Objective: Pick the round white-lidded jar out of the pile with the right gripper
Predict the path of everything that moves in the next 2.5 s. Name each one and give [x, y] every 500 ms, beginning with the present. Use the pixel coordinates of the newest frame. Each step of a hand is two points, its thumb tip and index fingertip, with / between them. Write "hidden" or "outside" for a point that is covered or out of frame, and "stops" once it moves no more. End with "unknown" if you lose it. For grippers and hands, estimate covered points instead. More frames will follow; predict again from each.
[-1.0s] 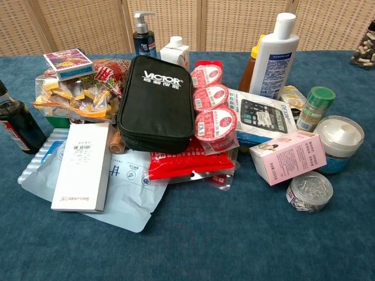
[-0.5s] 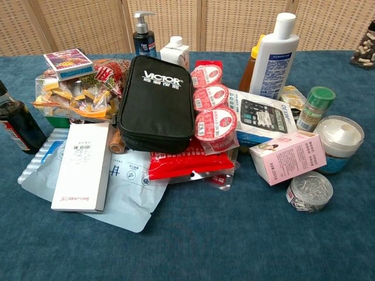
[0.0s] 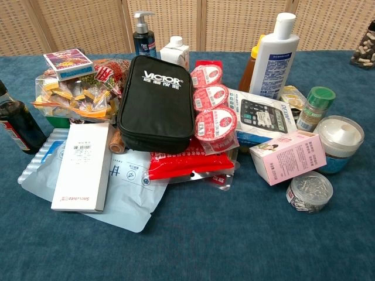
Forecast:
round white-lidded jar: [338, 144] [338, 144] [338, 144] [338, 144] [345, 143] [373, 87]
right robot hand: outside [364, 162]/[366, 106] [347, 164]/[352, 108] [330, 157]/[342, 105] [338, 147]/[347, 115] outside

